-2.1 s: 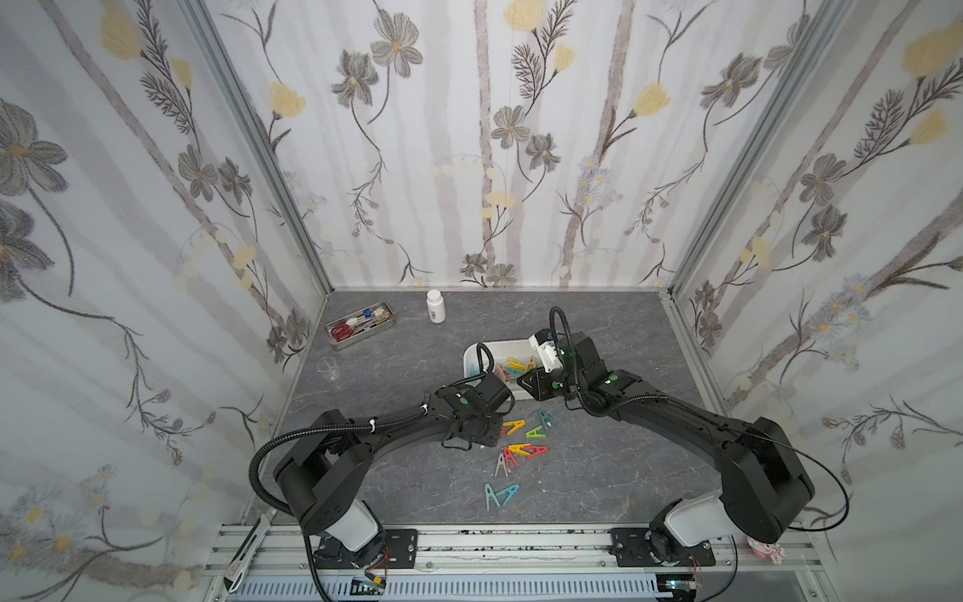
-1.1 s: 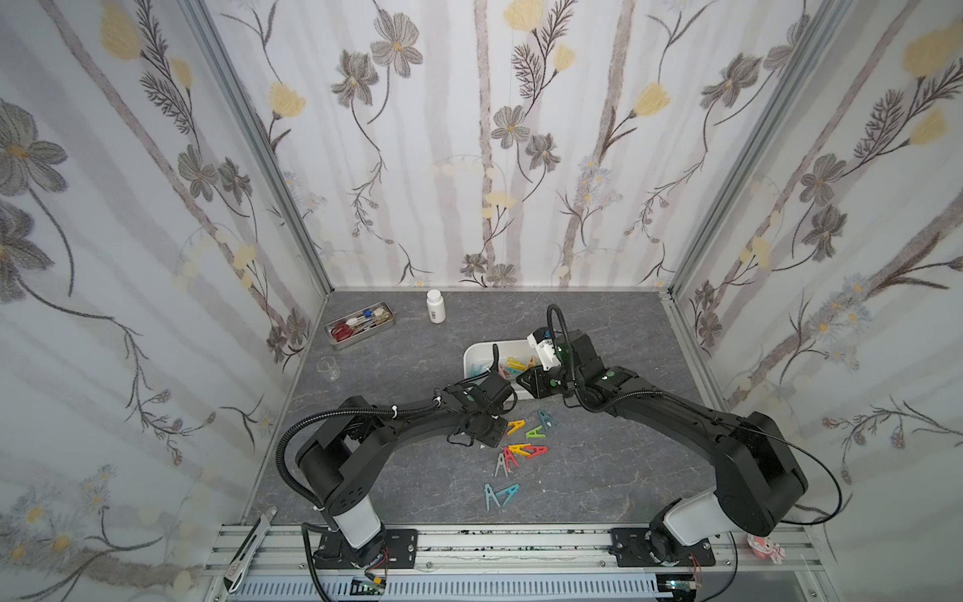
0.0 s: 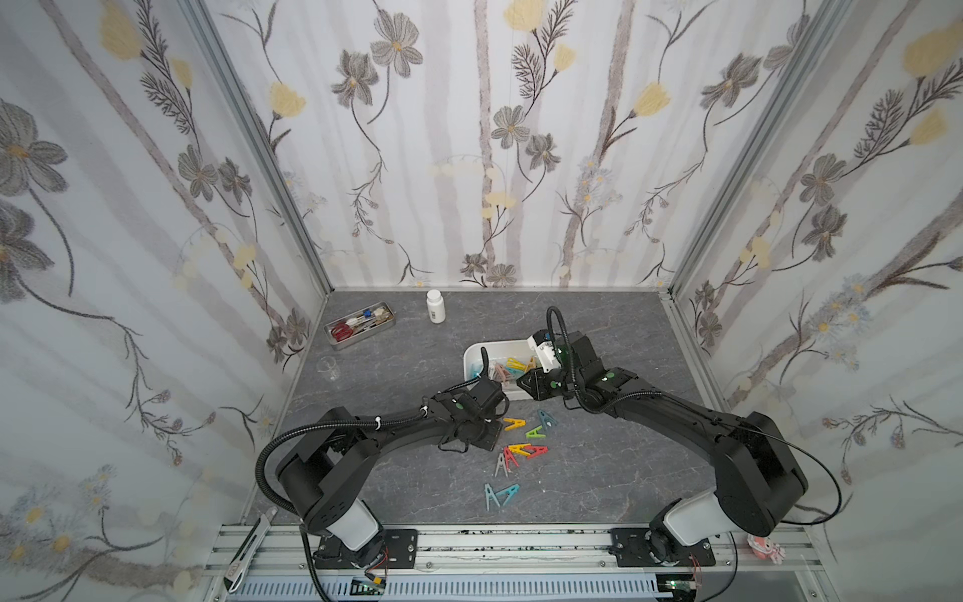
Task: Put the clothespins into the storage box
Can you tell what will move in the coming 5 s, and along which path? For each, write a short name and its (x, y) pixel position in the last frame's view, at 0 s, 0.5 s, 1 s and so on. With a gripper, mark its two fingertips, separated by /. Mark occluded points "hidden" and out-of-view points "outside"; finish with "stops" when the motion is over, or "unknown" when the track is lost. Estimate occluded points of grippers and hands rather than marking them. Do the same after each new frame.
dark teal clothespin: (545, 418) (545, 418) (545, 418) (545, 418) (545, 418) (545, 418) (545, 418) (545, 418) (545, 418) (547, 415) (537, 390)
left gripper: (497, 435)/(494, 441) (494, 406)/(491, 414) (494, 373)/(493, 381) (496, 367)/(494, 376) (497, 364)/(495, 376) (494, 362)/(492, 376) (489, 362)/(486, 377) (484, 364)/(483, 379) (482, 365)/(480, 381) (480, 367)/(479, 382) (478, 374)/(477, 389)
right gripper: (516, 381)/(525, 393) (523, 386)/(532, 398) (536, 404)/(545, 416) (546, 418)/(555, 430) (546, 418)/(555, 430) (547, 416)/(555, 428) (546, 413)/(554, 427) (543, 412)/(551, 426) (544, 416)/(549, 423) (548, 416)/(552, 422) (537, 393)/(541, 399)

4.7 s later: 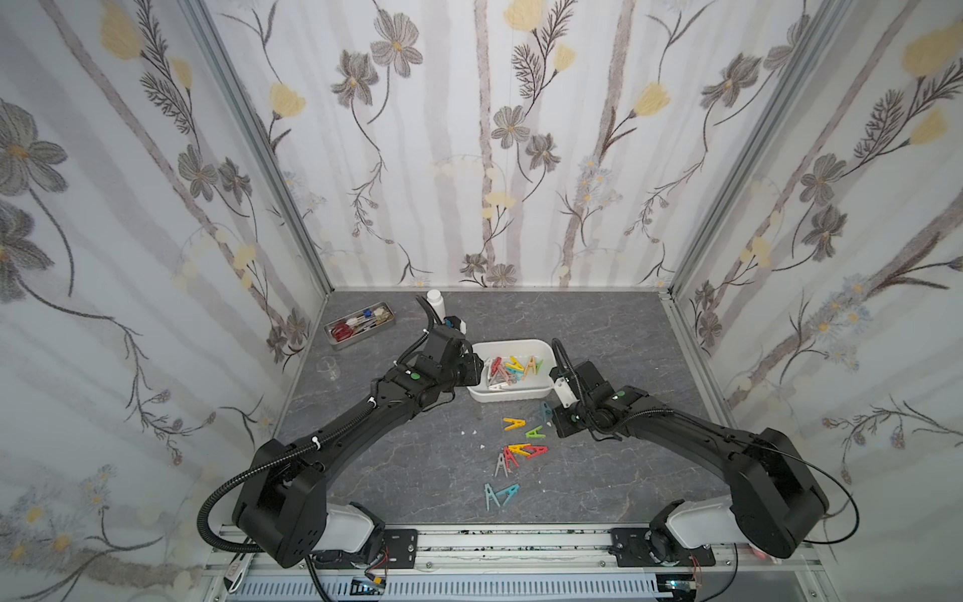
dark teal clothespin: (548, 414) (530, 375) (509, 363) (510, 369) stops
left gripper: (480, 367)/(479, 382) (477, 378)/(476, 393) (468, 393)/(465, 408) (465, 397)/(462, 412) (478, 415)/(474, 430) (494, 442)/(488, 458) (505, 463)/(498, 478) (508, 460)/(500, 474) (507, 462)/(502, 468) (499, 436)/(496, 443) (489, 393)/(487, 400)
right gripper: (549, 415)/(554, 421) (528, 378)/(533, 384) (512, 364)/(515, 370) (510, 364)/(516, 376) (511, 365)/(518, 377) (514, 371)/(523, 383) (519, 377)/(528, 389) (521, 379)/(530, 391) stops

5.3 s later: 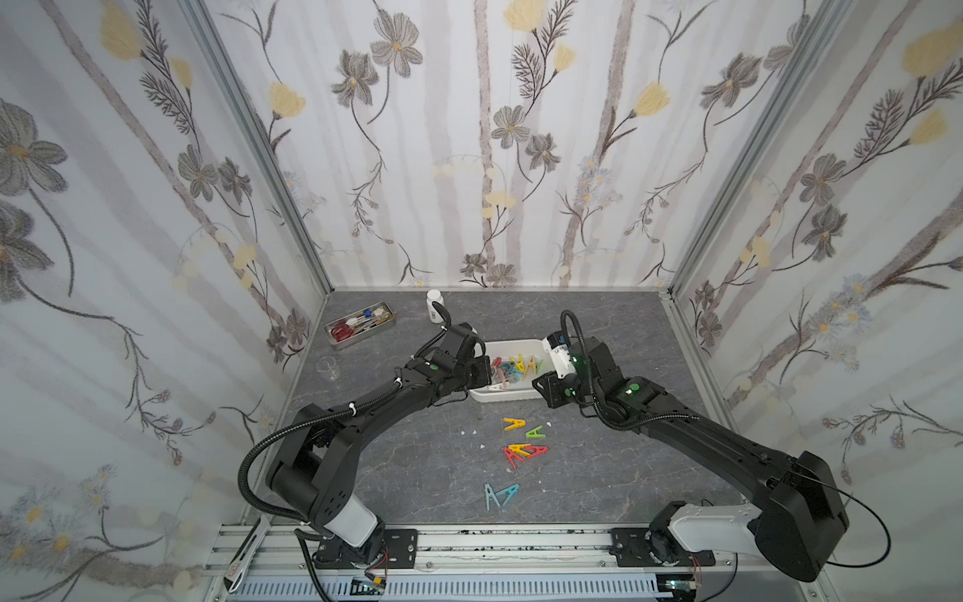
red clothespin: (512, 456) (512, 456) (512, 456) (512, 456) (512, 456) hidden hidden (509, 454) (506, 453) (500, 411) (502, 368)
left gripper: (489, 372)/(487, 379) (489, 368)/(487, 378) (489, 367)/(487, 379) (489, 367)/(487, 382) (484, 372)/(482, 387) (480, 376)/(478, 391) (479, 376)/(477, 391) (478, 376)/(476, 391) (473, 375)/(472, 390) (467, 375)/(466, 390) (459, 385)/(457, 400)
right gripper: (533, 384)/(542, 396) (535, 400)/(544, 412) (532, 413)/(541, 425) (527, 426)/(536, 438) (515, 452)/(525, 465) (505, 460)/(516, 472) (504, 457)/(513, 467) (506, 456)/(512, 464) (506, 456)/(510, 462) (501, 415)/(506, 421) (502, 372)/(507, 378)

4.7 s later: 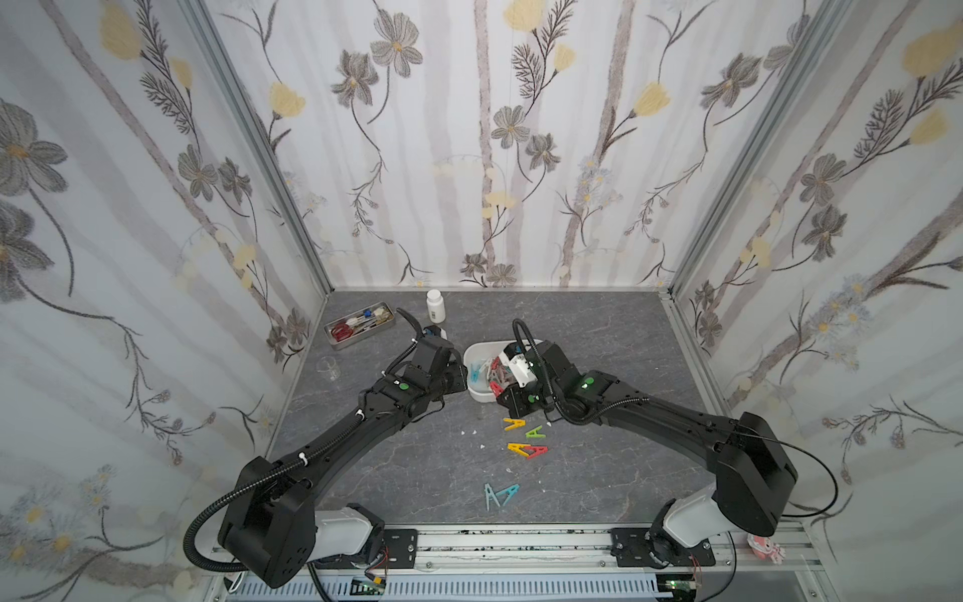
red clothespin: (498, 391) (504, 352) (506, 366) stops
left gripper: (465, 375)/(463, 390) (454, 391)/(453, 406) (454, 394)/(453, 409) (467, 411)/(464, 426) (486, 459)/(481, 475) (497, 486)/(491, 503) (502, 495)/(495, 511) (500, 497)/(495, 504) (500, 494)/(496, 500) (489, 458)/(487, 465) (497, 390)/(495, 398)
right gripper: (500, 396)/(504, 402) (504, 357)/(509, 363) (504, 358)/(512, 370) (506, 362)/(514, 374) (509, 368)/(518, 380) (510, 371)/(519, 383) (510, 372)/(519, 384) (512, 373)/(521, 385) (512, 375)/(521, 387) (513, 375)/(522, 387) (527, 394)/(536, 406)

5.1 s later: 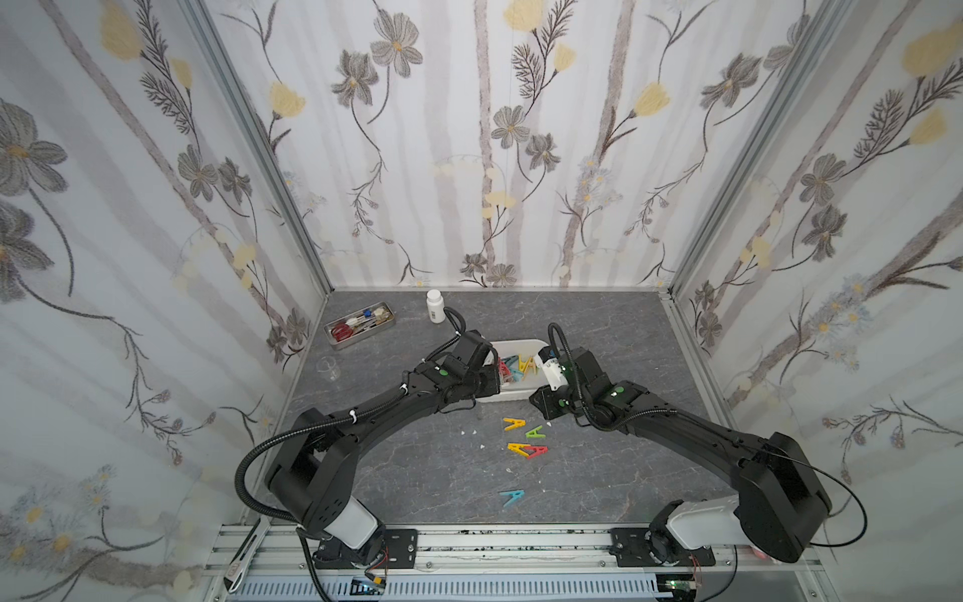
green clothespin: (536, 432) (536, 432) (536, 432) (536, 432) (536, 432) (536, 432) (536, 432) hidden (530, 424) (527, 385) (528, 357)
left gripper: (498, 381)/(497, 388) (497, 369)/(495, 377) (496, 364)/(494, 376) (491, 366)/(489, 380) (479, 381)/(477, 396) (477, 384)/(476, 399) (477, 384)/(476, 399) (477, 384)/(476, 399) (476, 384)/(475, 399) (472, 387)/(469, 402) (469, 391)/(466, 406)
right gripper: (530, 397)/(539, 409) (542, 410)/(551, 422) (543, 411)/(552, 423) (542, 413)/(551, 426) (534, 426)/(543, 439) (530, 429)/(539, 441) (530, 431)/(537, 440) (530, 432)/(534, 438) (530, 428)/(535, 434) (527, 389)/(532, 396) (528, 361)/(532, 367)

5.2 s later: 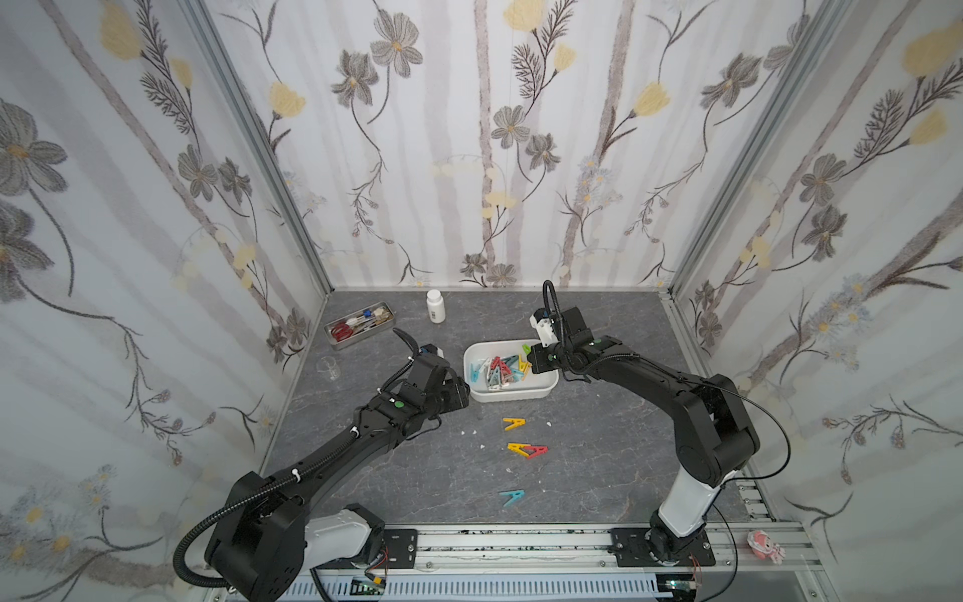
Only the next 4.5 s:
green clothespin: (528, 354) (524, 368) (521, 374) stops
light blue clothespin: (513, 495) (513, 495) (513, 495) (513, 495) hidden hidden hidden hidden hidden (512, 387)
left gripper: (468, 391)/(465, 406) (471, 389)/(468, 404) (474, 388)/(471, 403) (494, 422)/(490, 439) (512, 481)/(504, 498) (521, 496)/(512, 511) (520, 498)/(514, 505) (519, 498)/(515, 504) (516, 485)/(512, 492) (510, 428)/(508, 435)
right gripper: (528, 357)/(533, 363) (527, 360)/(533, 370) (528, 360)/(534, 372) (528, 366)/(535, 378) (530, 370)/(538, 382) (532, 371)/(540, 383) stops

